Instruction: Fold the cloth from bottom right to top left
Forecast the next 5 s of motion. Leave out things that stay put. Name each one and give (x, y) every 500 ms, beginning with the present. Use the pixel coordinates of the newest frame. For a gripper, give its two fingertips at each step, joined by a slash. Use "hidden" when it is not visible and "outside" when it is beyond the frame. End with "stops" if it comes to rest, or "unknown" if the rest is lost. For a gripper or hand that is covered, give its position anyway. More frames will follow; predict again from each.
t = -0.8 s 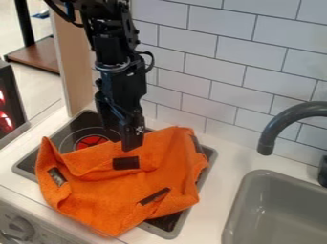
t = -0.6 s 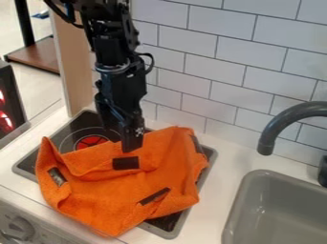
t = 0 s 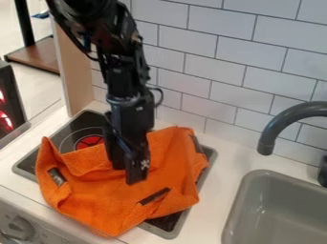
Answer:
orange cloth: (123, 180) (123, 180) (122, 181) (122, 182) (121, 177) (118, 170) (117, 155) (115, 152) (113, 154) (114, 158) (114, 158)
black robot gripper: (136, 182)/(117, 168) (150, 207)/(132, 185) (153, 214)/(141, 198) (150, 213)/(145, 206) (146, 190)/(142, 186) (142, 163)/(138, 159) (122, 136)/(118, 133) (110, 137)/(106, 133) (109, 145)/(104, 140) (113, 144)/(96, 135) (113, 124)/(92, 112)

